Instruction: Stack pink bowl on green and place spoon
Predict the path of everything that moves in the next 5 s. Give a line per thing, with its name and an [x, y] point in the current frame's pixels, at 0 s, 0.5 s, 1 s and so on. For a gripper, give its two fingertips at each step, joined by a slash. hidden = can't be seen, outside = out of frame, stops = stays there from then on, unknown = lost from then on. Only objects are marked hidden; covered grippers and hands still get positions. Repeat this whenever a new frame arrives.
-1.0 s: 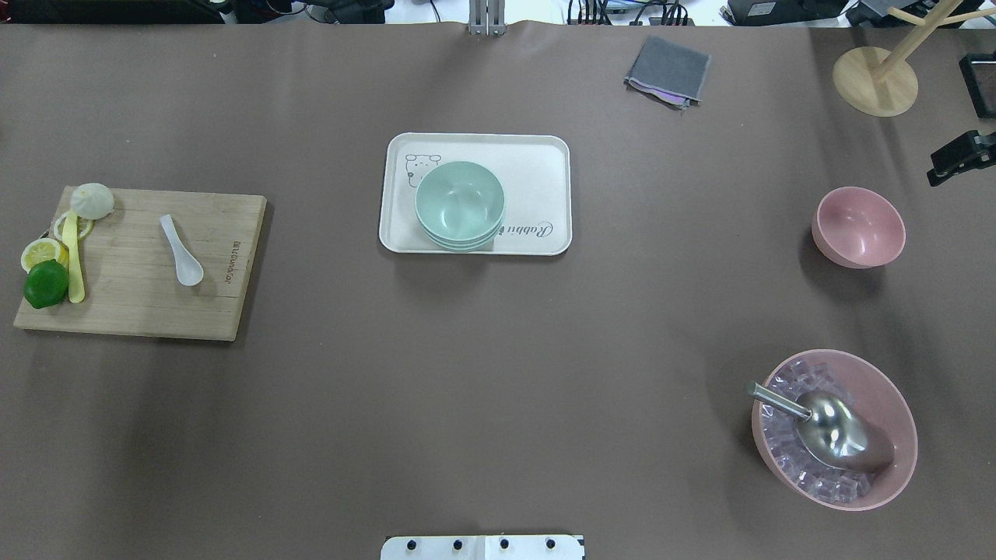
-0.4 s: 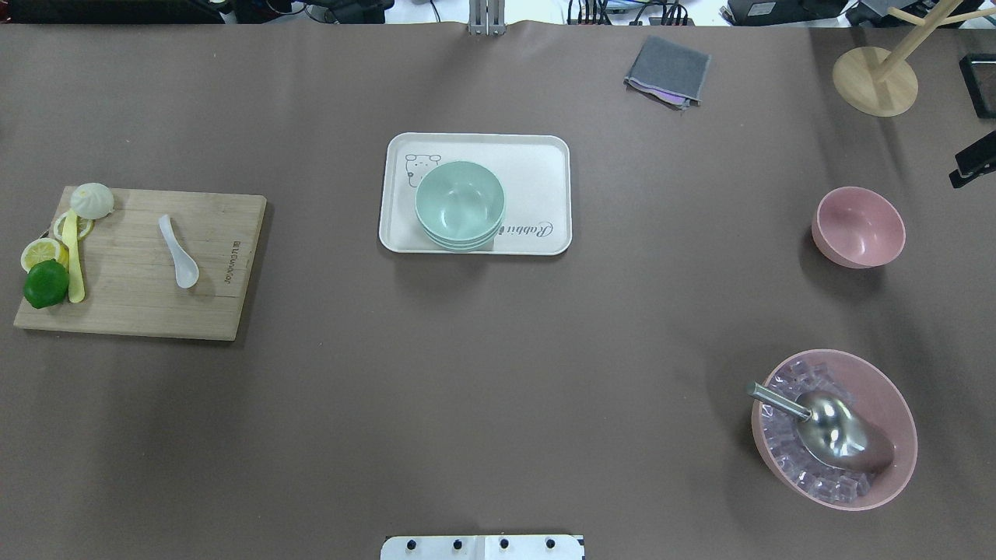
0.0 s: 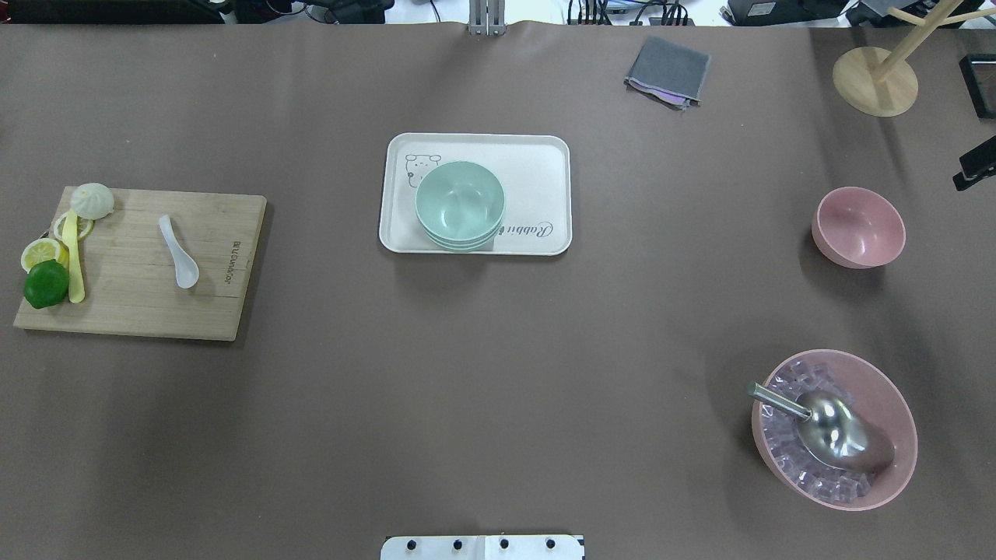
small pink bowl: [859, 227] [859, 227] [859, 227] [859, 227] [859, 227] [859, 227] [813, 208] [741, 178] [664, 151] [541, 157] [491, 162]
robot's left gripper: outside outside outside outside outside outside outside [16, 202]/[77, 192] [114, 220]/[165, 211] [155, 235]/[192, 228] [175, 237]/[187, 234]
robot's right gripper: [960, 186]/outside [967, 200]/outside [989, 224]/outside [988, 218]/outside [915, 206]/[968, 206] [870, 226]/[913, 227] [872, 227]/[878, 227] [799, 185]/[801, 185] [660, 163]/[663, 164] [561, 175]/[563, 175] [533, 182]/[535, 183]

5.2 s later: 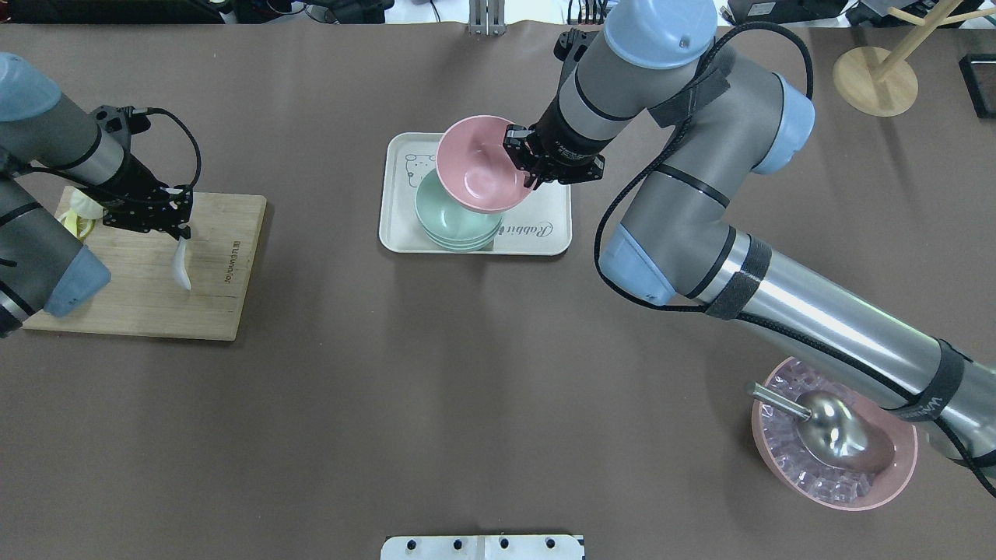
small pink bowl: [484, 163] [476, 172] [461, 180] [461, 194] stops
white ceramic spoon: [182, 261] [214, 246] [321, 195] [410, 173] [425, 183] [440, 194] stops
robot's left gripper: [182, 235]/[186, 234] [227, 212]/[231, 211] [310, 160]/[314, 159] [413, 143]/[417, 141] [438, 158]/[445, 154] [318, 158]/[365, 134] [109, 161]/[161, 162] outside outside outside outside
robot's right gripper: [530, 183]/[533, 184] [521, 191]/[523, 192] [501, 194]/[506, 195] [502, 165]/[548, 183] [613, 149]/[667, 170] [664, 143]/[717, 162] [813, 154]/[865, 156] [953, 175]/outside [991, 182]/outside [988, 181]/outside [978, 175]/outside

